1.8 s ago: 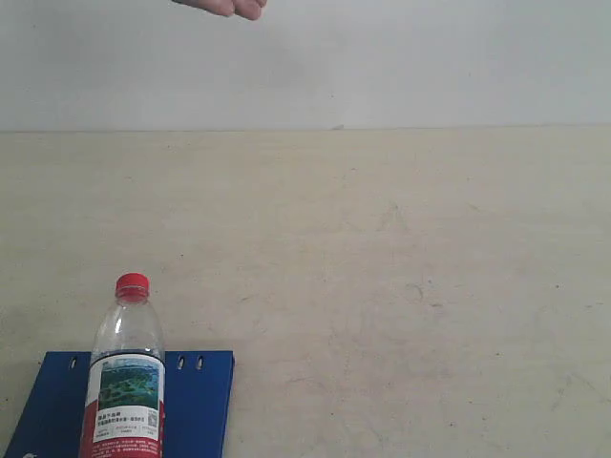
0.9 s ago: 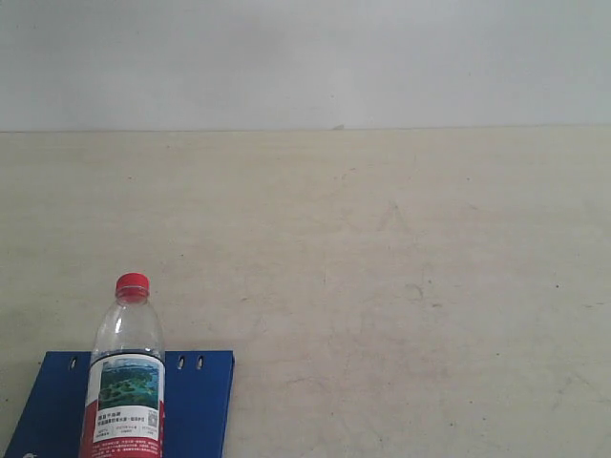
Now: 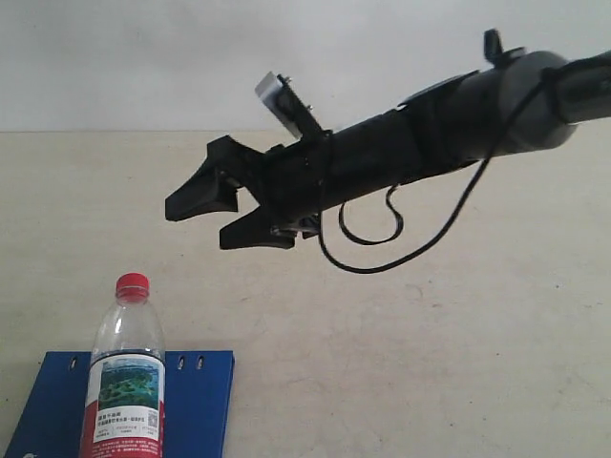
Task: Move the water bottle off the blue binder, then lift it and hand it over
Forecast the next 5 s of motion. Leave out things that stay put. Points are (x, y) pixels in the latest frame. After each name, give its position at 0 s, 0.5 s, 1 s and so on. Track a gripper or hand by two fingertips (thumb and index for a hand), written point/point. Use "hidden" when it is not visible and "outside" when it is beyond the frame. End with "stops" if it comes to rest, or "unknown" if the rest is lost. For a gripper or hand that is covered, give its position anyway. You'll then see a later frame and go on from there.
clear water bottle with red cap: (125, 393) (125, 393) (125, 393) (117, 397) (81, 415) (129, 338) (268, 262) (418, 203) (487, 164) (491, 176) (488, 175)
human hand: outside outside outside outside outside outside outside (196, 0)/(221, 21) (248, 0)/(273, 37) (255, 8)/(264, 61) (183, 33)/(193, 76)
robot's right gripper: (165, 214)/(214, 240) (124, 261)/(174, 283) (94, 278)/(145, 298) (103, 284)/(137, 297) (85, 308)/(107, 316) (119, 244)/(137, 253) (289, 150)/(306, 156) (417, 109)/(435, 112) (478, 74)/(498, 66) (473, 86)/(504, 69) outside

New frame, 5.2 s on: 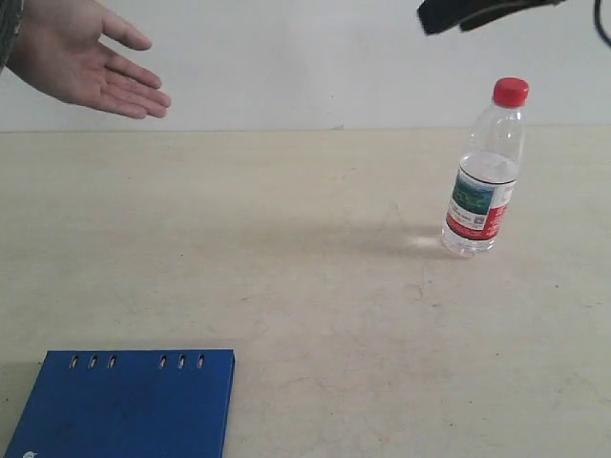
blue ring binder: (123, 416) (123, 416) (123, 416) (123, 416) (123, 416) (123, 416) (84, 421) (83, 422) (85, 422) (94, 414) (113, 395)
human hand: (150, 45)/(160, 83) (156, 0)/(176, 13) (163, 0)/(183, 19) (182, 0)/(204, 25) (217, 0)/(240, 4) (243, 0)/(265, 21) (256, 0)/(281, 25) (242, 0)/(266, 27) (231, 0)/(254, 24) (222, 0)/(245, 21) (213, 0)/(236, 22)
robot's left gripper: outside outside outside outside outside/(62, 321) (9, 366)/(70, 352) (14, 379)/(75, 365) (21, 376)/(82, 358) outside/(52, 304) outside/(2, 337) (3, 400)/(55, 367)
robot's right gripper: (410, 32)/(442, 30) (248, 293)/(284, 265) (241, 456)/(290, 437) (226, 430)/(276, 414) (184, 414)/(234, 421) (190, 387)/(238, 392) (131, 373)/(169, 385) (150, 369)/(183, 377) (166, 366)/(181, 370) (175, 389)/(221, 397) (175, 390)/(221, 398)

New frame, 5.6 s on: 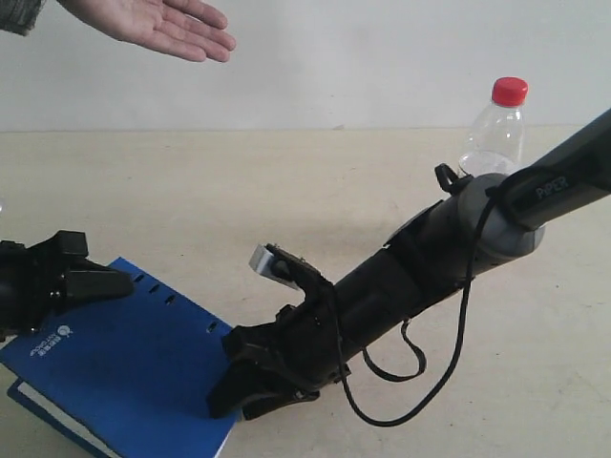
blue ring binder: (135, 373) (134, 399) (133, 413) (133, 410) (135, 406) (134, 404) (130, 392) (130, 375) (184, 381) (160, 209) (123, 79)
human hand: (202, 0)/(226, 23) (199, 0)/(223, 24) (211, 12)/(228, 44) (220, 38)/(227, 77) (199, 60)/(206, 95) (206, 74)/(213, 109) (207, 67)/(215, 102) (200, 43)/(209, 80) (194, 10)/(211, 42) (116, 0)/(147, 17) (77, 3)/(108, 11)
robot's left gripper: (84, 297)/(100, 280) (94, 321)/(112, 311) (103, 320)/(119, 314) (111, 318)/(126, 312) (116, 312)/(130, 307) (119, 310)/(132, 306) (109, 306)/(133, 297) outside/(15, 236) outside outside outside
robot's right gripper: (202, 413)/(232, 414) outside outside (256, 258)/(282, 254) (203, 380)/(232, 353) (167, 413)/(200, 393) (145, 403)/(159, 394) (137, 365)/(147, 359) (212, 366)/(219, 350) (137, 173)/(155, 155) (120, 57)/(141, 43)

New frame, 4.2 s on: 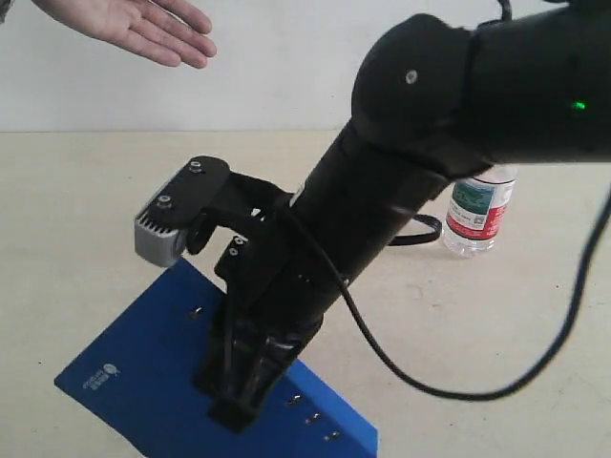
blue ring binder: (215, 390) (124, 88) (123, 73) (116, 63) (102, 72) (150, 83) (168, 97) (170, 108) (175, 113) (192, 121) (202, 123)
human hand: (189, 0)/(210, 28) (67, 0)/(105, 10) (83, 5)/(110, 12) (92, 14)/(109, 16) (85, 32)/(99, 21) (139, 42)/(148, 29) (161, 61)/(170, 44) (164, 74)/(174, 55) (167, 80)/(178, 60) (188, 89)/(197, 68) (196, 92)/(205, 70)
robot's right gripper: (202, 387)/(211, 364) (108, 87)/(129, 71) (139, 30)/(161, 17) outside outside outside outside outside outside (593, 157)/(594, 157) (561, 342)/(561, 342)

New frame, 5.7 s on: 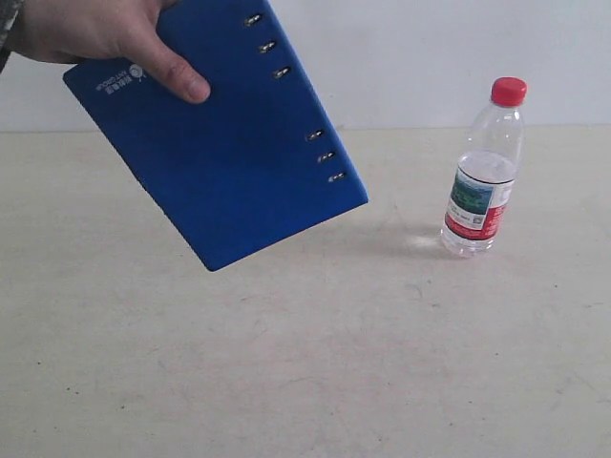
blue ring binder: (215, 127) (211, 114) (227, 105) (235, 102) (238, 108) (243, 111) (241, 113) (239, 114) (249, 96) (251, 91) (245, 99)
human hand: (204, 94)/(215, 73) (200, 83)/(210, 61) (213, 71)/(224, 50) (221, 67)/(231, 46) (223, 74)/(234, 53) (228, 76)/(239, 55) (226, 77)/(236, 56) (223, 79)/(234, 58) (234, 58)/(245, 38) (236, 53)/(246, 32) (230, 63)/(240, 42)

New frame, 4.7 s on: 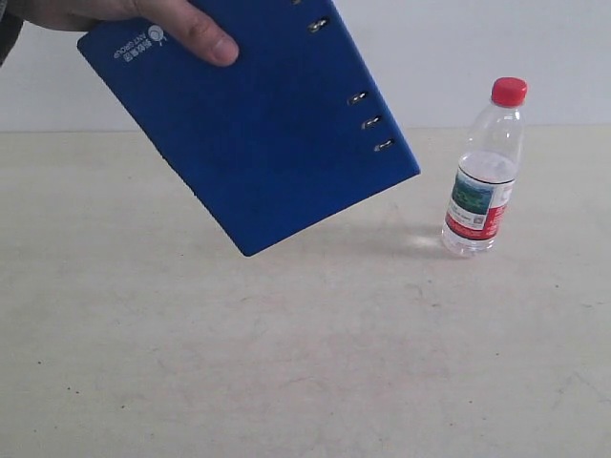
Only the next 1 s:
blue ring binder: (248, 94) (243, 103) (237, 113)
human hand: (233, 56)/(243, 35) (228, 67)/(238, 46) (223, 78)/(233, 56)

